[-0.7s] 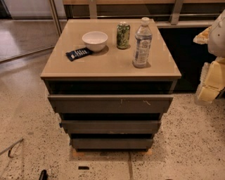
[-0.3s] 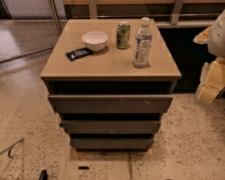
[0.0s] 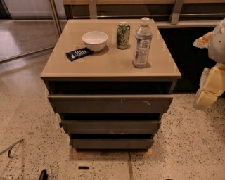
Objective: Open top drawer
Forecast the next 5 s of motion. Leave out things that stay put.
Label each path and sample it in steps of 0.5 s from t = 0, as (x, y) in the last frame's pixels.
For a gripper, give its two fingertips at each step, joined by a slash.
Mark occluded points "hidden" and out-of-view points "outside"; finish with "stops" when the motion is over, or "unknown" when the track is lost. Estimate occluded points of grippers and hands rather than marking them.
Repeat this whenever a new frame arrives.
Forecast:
robot gripper: (194, 45)/(198, 107) (186, 58)/(189, 121) (172, 75)/(177, 134) (161, 87)/(167, 143) (160, 90)/(165, 146) (156, 93)/(161, 148) (152, 94)/(155, 146) (148, 94)/(150, 143) (147, 94)/(148, 140) (148, 92)/(148, 138) (147, 89)/(147, 133)

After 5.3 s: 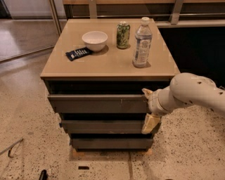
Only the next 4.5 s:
grey top drawer: (111, 100) (111, 100) (111, 100) (111, 100) (111, 100) (111, 100) (111, 101) (110, 103) (110, 105) (110, 106)
robot gripper: (143, 90)/(144, 133) (139, 89)/(140, 131) (136, 88)/(138, 127) (136, 88)/(138, 126) (135, 89)/(138, 127) (136, 90)/(139, 128) (136, 93)/(140, 131) (136, 95)/(143, 135) (138, 100)/(147, 140) (139, 106)/(152, 146)

